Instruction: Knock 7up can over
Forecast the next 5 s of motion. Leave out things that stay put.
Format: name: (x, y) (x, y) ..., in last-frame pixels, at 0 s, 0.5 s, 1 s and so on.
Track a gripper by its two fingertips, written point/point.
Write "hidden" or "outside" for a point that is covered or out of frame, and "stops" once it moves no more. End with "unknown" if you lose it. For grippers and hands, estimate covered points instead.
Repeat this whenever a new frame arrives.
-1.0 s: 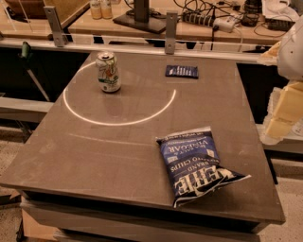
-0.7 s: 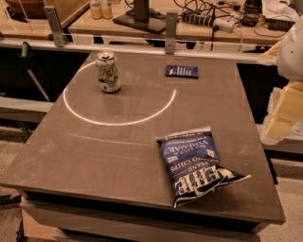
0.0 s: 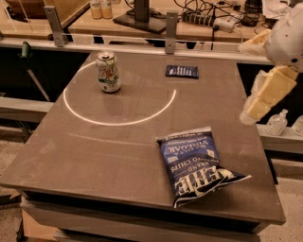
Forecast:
white and green 7up can: (108, 72) (108, 72) (108, 72) (108, 72) (108, 72) (108, 72) (108, 72) (108, 72) (108, 72) (107, 70) (111, 62)
robot gripper: (246, 121)/(240, 48) (225, 113)/(226, 45) (205, 106)/(212, 42) (185, 101)/(198, 43) (166, 103)/(183, 52) (148, 105)/(168, 62) (130, 103)/(152, 64) (113, 98)/(135, 62) (99, 92)/(116, 60) (96, 81)/(108, 60) (103, 72)/(110, 50)

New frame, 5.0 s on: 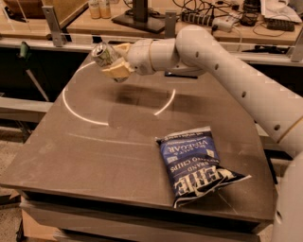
white and green 7up can: (111, 62) (110, 63) (114, 63) (122, 66) (135, 77) (135, 85) (141, 92) (147, 97) (147, 104) (147, 104) (143, 96)
robot gripper: (103, 72)/(110, 50) (103, 73)/(110, 50) (108, 74)/(112, 51) (118, 79)/(118, 54) (134, 91)/(130, 66) (136, 98)/(128, 74) (143, 105)/(133, 82) (149, 112)/(139, 90) (148, 118)/(140, 96) (151, 124)/(141, 91) (158, 128)/(143, 72)

